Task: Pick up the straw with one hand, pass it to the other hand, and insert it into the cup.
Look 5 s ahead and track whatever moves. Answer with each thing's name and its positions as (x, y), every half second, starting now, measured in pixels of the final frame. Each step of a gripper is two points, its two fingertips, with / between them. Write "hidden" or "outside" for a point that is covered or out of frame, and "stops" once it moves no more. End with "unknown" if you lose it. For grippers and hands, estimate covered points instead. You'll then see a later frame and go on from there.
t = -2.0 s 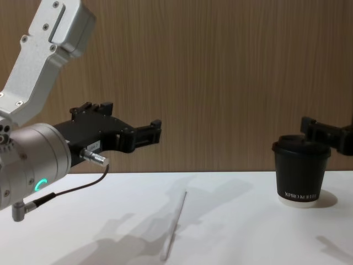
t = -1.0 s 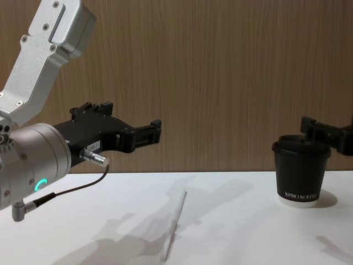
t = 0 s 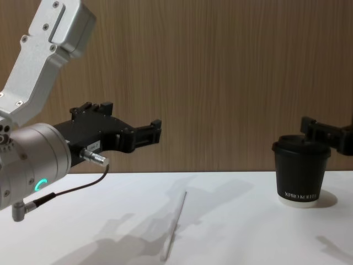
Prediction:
left gripper: (109, 110)/(158, 129) (109, 110)/(158, 129) (109, 110)/(158, 129) (109, 110)/(158, 129) (111, 113)/(161, 131) (115, 126)/(165, 142) (117, 148)/(168, 163) (119, 173)/(172, 187) (125, 192)/(179, 205) (132, 202)/(187, 214) (139, 211)/(194, 220)

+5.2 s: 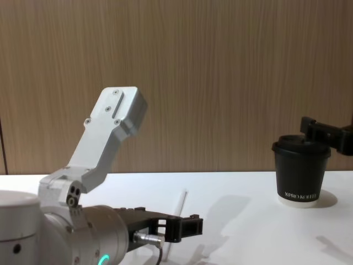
left gripper: (141, 215)/(196, 223) (150, 219)/(206, 227) (149, 222)/(205, 230) (144, 227)/(199, 232) (142, 231)/(197, 235) (142, 233)/(192, 236) (144, 234)/(184, 236) (148, 234)/(180, 237) (151, 235)/(177, 237) (158, 236)/(172, 238) (163, 237)/(169, 238)

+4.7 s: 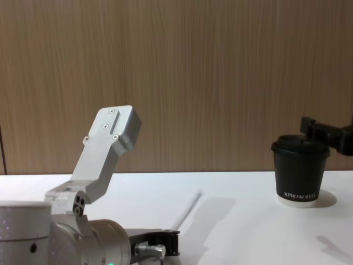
white straw: (177, 222) (177, 222) (177, 221) (187, 197) (200, 160) (215, 124) (232, 95) (247, 83) (252, 78) stops
left gripper: (162, 237)/(169, 238) (163, 237)/(169, 238) (164, 237)/(168, 237) (171, 212)/(176, 213) (180, 175)/(185, 177) (192, 141)/(196, 143) (205, 113)/(210, 115) (216, 102)/(221, 104) (221, 98)/(225, 100) stops
right gripper: (303, 125)/(352, 119) (303, 125)/(352, 119) (303, 125)/(352, 119) (303, 125)/(352, 119) (303, 125)/(352, 119) (303, 125)/(352, 119) (303, 125)/(352, 119) (303, 125)/(352, 119) (303, 125)/(352, 119) (303, 119)/(352, 114) (304, 96)/(348, 97)

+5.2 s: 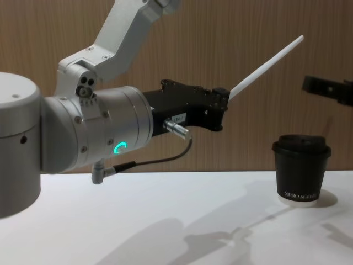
white straw: (254, 77) (254, 77) (254, 77) (254, 77) (254, 77) (254, 77) (254, 77) (255, 78) (257, 81) (258, 82) (260, 82)
right gripper: (304, 83)/(345, 88) (298, 61)/(334, 76) (290, 41)/(321, 66) (278, 34)/(304, 68) (263, 41)/(288, 77) (255, 47)/(280, 83) (252, 51)/(275, 84) (256, 58)/(270, 79) (261, 66)/(266, 74) (263, 69)/(265, 72) (264, 66)/(267, 68)

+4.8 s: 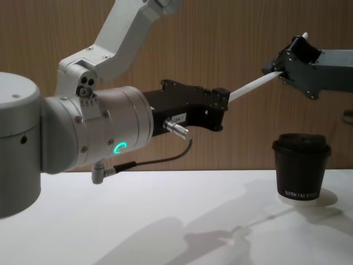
white straw: (258, 82) (264, 81) (274, 63) (288, 41) (296, 31) (301, 35) (302, 45) (301, 56) (299, 70) (293, 95) (287, 121)
left gripper: (222, 97)/(227, 99) (214, 92)/(238, 103) (204, 88)/(249, 108) (202, 87)/(252, 109) stops
right gripper: (263, 69)/(265, 72) (266, 60)/(269, 63) (276, 36)/(278, 39) (288, 7)/(290, 9) outside (293, 0)/(296, 0) (291, 13)/(295, 13) (289, 29)/(293, 29) (287, 43)/(291, 43) (284, 49)/(291, 48) (280, 56)/(291, 53)

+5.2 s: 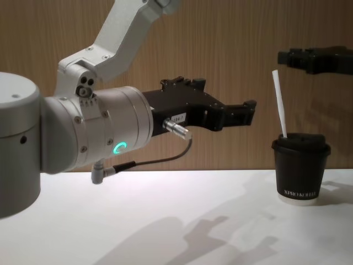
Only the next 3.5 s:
left gripper: (201, 87)/(253, 109) (201, 87)/(253, 109) (199, 59)/(248, 84) (192, 50)/(242, 72) (185, 40)/(236, 59) (183, 40)/(234, 56) (183, 43)/(234, 58) (183, 44)/(234, 59)
right gripper: (279, 58)/(291, 55) (272, 60)/(296, 53) (277, 52)/(308, 43) (274, 53)/(306, 43) (271, 53)/(305, 42) (268, 53)/(301, 41) stops

